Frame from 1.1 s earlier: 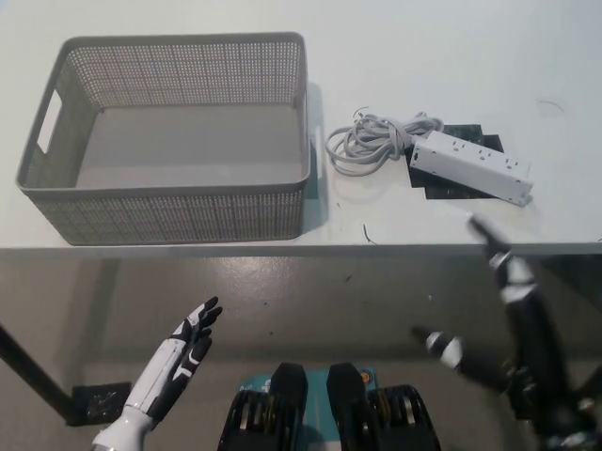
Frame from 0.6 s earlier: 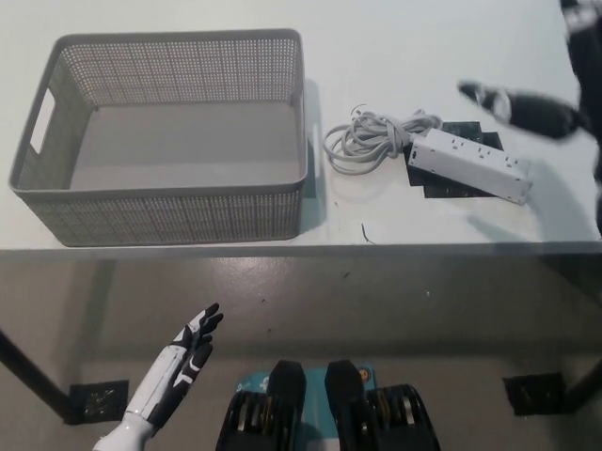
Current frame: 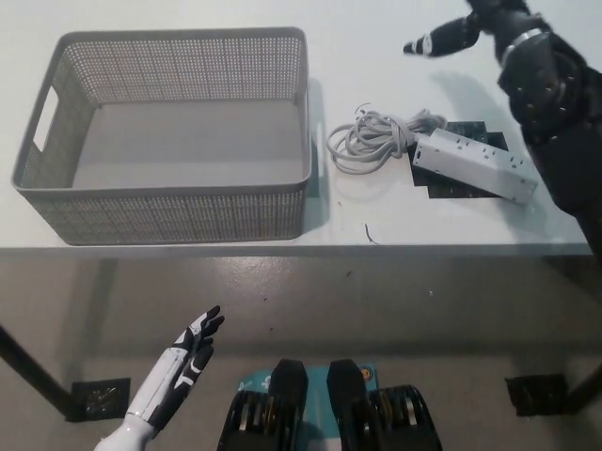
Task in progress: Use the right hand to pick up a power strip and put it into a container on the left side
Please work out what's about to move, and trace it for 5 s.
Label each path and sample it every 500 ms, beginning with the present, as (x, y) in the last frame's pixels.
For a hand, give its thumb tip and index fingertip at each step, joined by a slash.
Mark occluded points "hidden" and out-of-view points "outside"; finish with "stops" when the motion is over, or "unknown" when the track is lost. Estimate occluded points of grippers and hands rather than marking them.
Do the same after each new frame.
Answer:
white power strip with coiled cord: (442, 159) (442, 159) (451, 159) (466, 158) (480, 157) (490, 156) (495, 155) (477, 137) (462, 79) (402, 35) (241, 60)
left robot hand: (212, 347)/(219, 306) (215, 353)/(225, 309) (220, 363)/(233, 313) (224, 363)/(239, 312) (227, 359)/(243, 307) (227, 354)/(244, 303) (225, 350)/(242, 299) (225, 351)/(240, 301) (225, 355)/(240, 304) (225, 361)/(240, 311) (231, 368)/(248, 318)
right robot hand: (404, 49)/(433, 0) (391, 129)/(384, 48) (406, 176)/(384, 108) (432, 189)/(412, 125) (447, 168)/(439, 115) (458, 143)/(466, 103) (467, 123)/(494, 95) (474, 86)/(499, 82) (463, 26)/(479, 26) (383, 0)/(388, 0) (197, 4)/(197, 1)

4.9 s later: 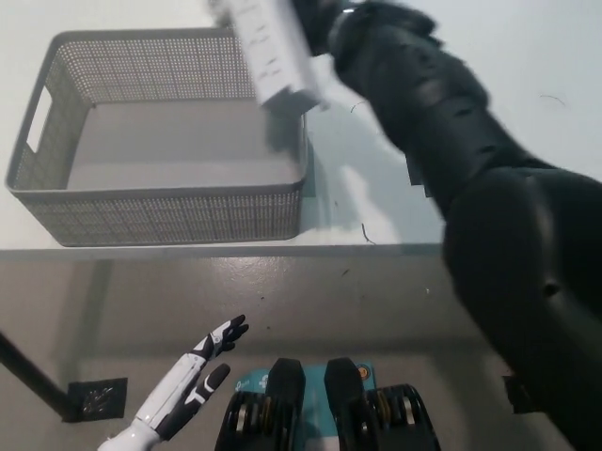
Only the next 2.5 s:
white power strip with coiled cord: (268, 42) (163, 116) (118, 154) (97, 164) stops
left robot hand: (229, 365)/(245, 316) (242, 376)/(260, 325) (249, 381)/(269, 329) (249, 381)/(269, 330) (249, 383)/(268, 333) (249, 386)/(267, 339)
right robot hand: (224, 0)/(230, 0) (171, 37)/(161, 1) (213, 73)/(207, 0) outside (358, 104)/(379, 0) (392, 255)/(415, 158)

